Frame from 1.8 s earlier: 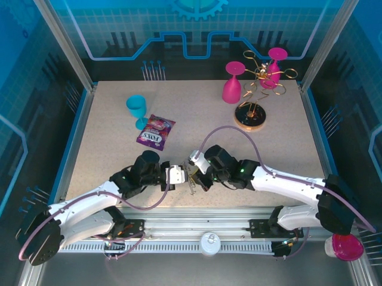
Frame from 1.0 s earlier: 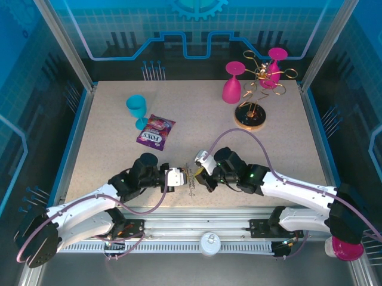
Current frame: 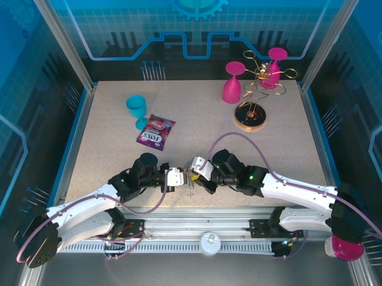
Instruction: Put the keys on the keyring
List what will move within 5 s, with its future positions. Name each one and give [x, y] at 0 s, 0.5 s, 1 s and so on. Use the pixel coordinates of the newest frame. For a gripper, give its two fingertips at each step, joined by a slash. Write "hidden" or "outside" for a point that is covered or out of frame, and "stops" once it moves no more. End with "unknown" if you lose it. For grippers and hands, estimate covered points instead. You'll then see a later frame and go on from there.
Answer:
metal keyring plate: [190, 180] [190, 180] [190, 178] [189, 177] [189, 175] [189, 177] [190, 176] [193, 189] [193, 192] stops
green tagged key: hidden hidden hidden hidden [192, 173] [191, 175] [191, 175] [191, 189] [192, 193] stops
red tagged key: [186, 170] [186, 169] [185, 168] [185, 167] [183, 165] [184, 168] [185, 167] [190, 179] [191, 182] stops
robot's left gripper: [188, 176]/[188, 177] [188, 176]/[188, 177] [187, 176]/[187, 176] [187, 174]/[187, 175] [188, 174]/[188, 174] [187, 175]/[187, 175] [186, 172]/[186, 172] [186, 169]/[186, 169] [185, 159]/[190, 164] [173, 165]/[184, 165] [163, 148]/[173, 145]
robot's right gripper: [194, 178]/[194, 177] [192, 177]/[192, 176] [193, 174]/[194, 174] [193, 173]/[193, 173] [194, 172]/[194, 171] [193, 171]/[194, 171] [197, 167]/[205, 158] [199, 166]/[202, 158] [213, 167]/[220, 165] [206, 183]/[211, 178] [204, 189]/[203, 183]

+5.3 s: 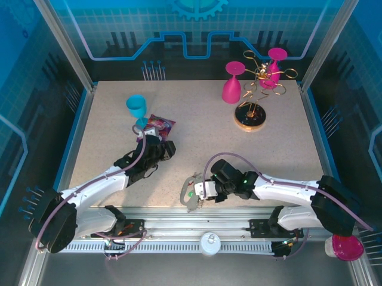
metal keyring plate: [193, 192] [193, 192] [193, 192] [192, 192] [191, 189] [193, 184] [194, 183] [195, 182] [196, 181] stops
robot's left gripper: [162, 148]/[172, 145] [163, 146]/[172, 144] [164, 146]/[172, 144] [164, 146]/[172, 144] [166, 145]/[175, 147] [168, 153]/[175, 159] [176, 168]/[182, 176] [182, 168]/[184, 174] [193, 170]/[193, 176] [192, 173]/[192, 178] [192, 175]/[192, 176]
robot's right gripper: [205, 194]/[204, 187] [207, 197]/[205, 191] [206, 196]/[205, 192] [205, 194]/[205, 193] [200, 188]/[200, 188] [196, 181]/[196, 181] [198, 179]/[199, 179] [200, 177]/[200, 177] stops

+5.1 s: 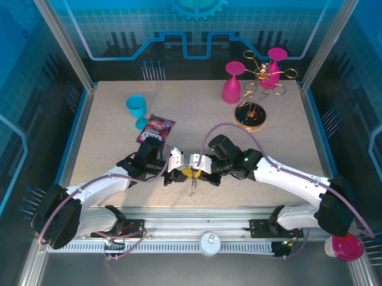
metal keyring plate: [195, 178] [193, 178] [193, 177] [193, 177] [193, 173] [194, 170] [195, 171] [194, 170] [194, 169] stops
robot's left gripper: [192, 174]/[192, 176] [192, 173]/[193, 175] [192, 173]/[192, 173] [193, 173]/[193, 173] [193, 168]/[193, 169] [193, 162]/[193, 162] stops
robot's right gripper: [197, 175]/[197, 175] [196, 176]/[196, 175] [195, 174]/[195, 173] [195, 174]/[195, 173] [200, 171]/[203, 162] [201, 169]/[203, 164] [203, 166]/[204, 162] [197, 167]/[198, 164] [196, 164]/[196, 164] [193, 161]/[193, 160] [203, 168]/[205, 158]

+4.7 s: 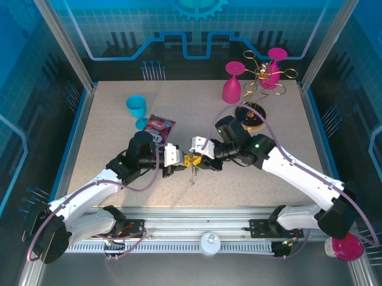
robot's right gripper: [195, 163]/[195, 159] [203, 172]/[205, 163] [197, 166]/[198, 161] [197, 167]/[197, 166] [204, 160]/[205, 153] [195, 160]/[195, 156] [193, 158]/[193, 158] [192, 159]/[192, 159] [200, 159]/[200, 151] [199, 167]/[200, 158] [195, 166]/[196, 161]

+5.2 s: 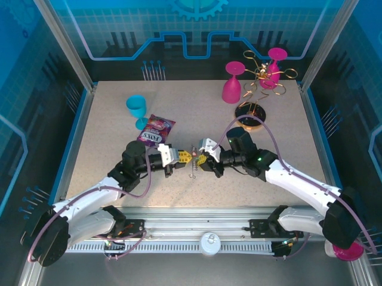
metal keyring plate: [193, 161] [194, 162] [194, 165] stops
green tagged key: [197, 161] [197, 162] [197, 164] [197, 165] stops
red tagged key: [195, 153] [195, 154] [196, 155] [195, 157] [196, 157] [197, 158] [198, 159] [198, 161] hidden hidden [199, 159]
robot's left gripper: [192, 157]/[192, 157] [193, 156]/[193, 156] [194, 160]/[194, 160] [194, 161]/[194, 161] [194, 158]/[194, 162] [194, 163]/[194, 163] [195, 165]/[195, 165] [195, 164]/[195, 165] [194, 160]/[195, 162] [195, 163]/[195, 163] [196, 163]/[196, 163]
robot's right gripper: [197, 163]/[197, 163] [197, 168]/[199, 160] [201, 160]/[203, 153] [195, 162]/[196, 158] [196, 160]/[196, 160] [196, 162]/[196, 162] [199, 169]/[199, 161] [197, 165]/[197, 164] [197, 163]/[197, 163] [201, 166]/[202, 157] [203, 172]/[205, 162]

